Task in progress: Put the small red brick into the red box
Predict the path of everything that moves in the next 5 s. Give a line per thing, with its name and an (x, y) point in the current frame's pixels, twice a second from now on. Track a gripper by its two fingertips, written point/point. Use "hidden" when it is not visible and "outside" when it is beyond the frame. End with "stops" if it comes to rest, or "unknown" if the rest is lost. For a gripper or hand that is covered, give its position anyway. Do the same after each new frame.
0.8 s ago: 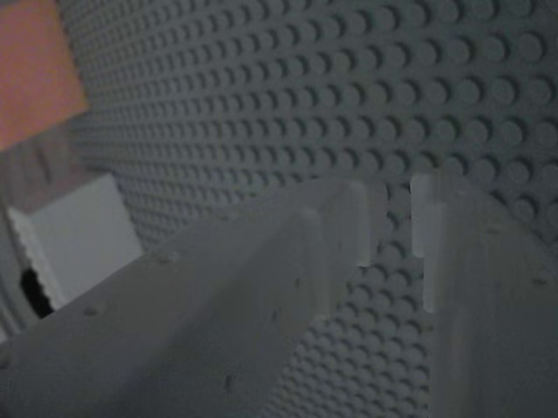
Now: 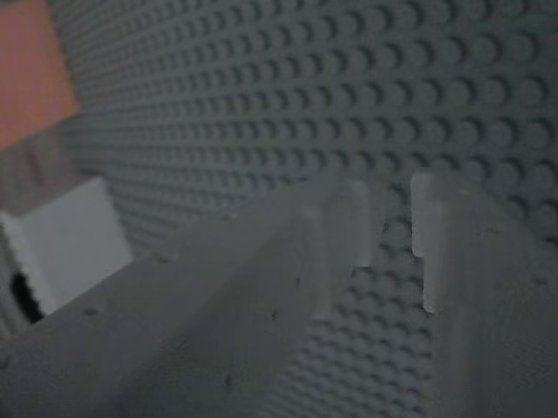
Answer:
small red brick: hidden hidden (159, 2) (219, 56) (279, 110) (316, 154) (316, 183) (347, 197) stops
gripper: (380, 199)/(415, 193) (377, 199)/(415, 193) (374, 199)/(415, 193) (312, 195)/(415, 193) (249, 192)/(415, 193) (212, 190)/(415, 193) (213, 190)/(415, 193) (293, 193)/(415, 193) stops

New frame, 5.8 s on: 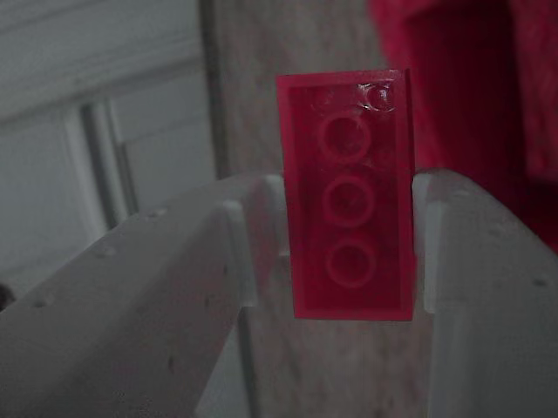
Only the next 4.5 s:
gripper: (293, 193)/(415, 193) (285, 192)/(415, 193) (276, 192)/(415, 193) (320, 194)/(415, 193) (364, 197)/(415, 193) (381, 199)/(415, 193) stops

